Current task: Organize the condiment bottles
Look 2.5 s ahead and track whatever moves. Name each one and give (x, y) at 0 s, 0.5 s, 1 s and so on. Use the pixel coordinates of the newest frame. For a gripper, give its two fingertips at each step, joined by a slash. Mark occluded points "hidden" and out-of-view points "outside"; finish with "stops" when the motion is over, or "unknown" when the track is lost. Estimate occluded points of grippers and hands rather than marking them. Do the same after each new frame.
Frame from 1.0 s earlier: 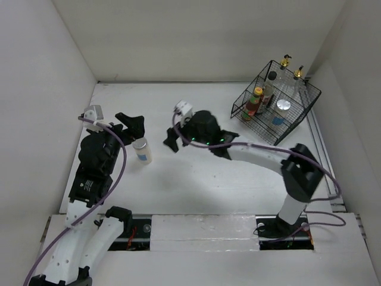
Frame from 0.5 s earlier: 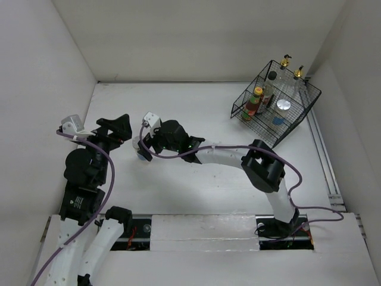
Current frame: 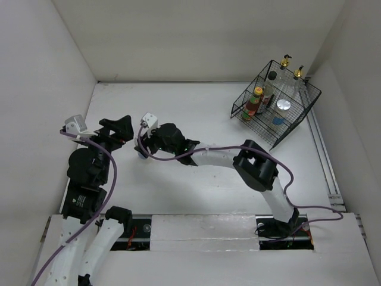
white shaker jar with silver lid and blue label: (143, 149) (244, 86) (271, 111) (272, 119) stops
robot's left gripper: (108, 125)/(129, 115) (117, 124)/(139, 117) (124, 122)/(145, 117) (126, 121)/(147, 116) stops
robot's right gripper: (135, 147)/(143, 137) (235, 80)/(251, 79) (272, 96)/(287, 99) (273, 102)/(286, 106) (270, 109)/(284, 113) (264, 107)/(283, 114)

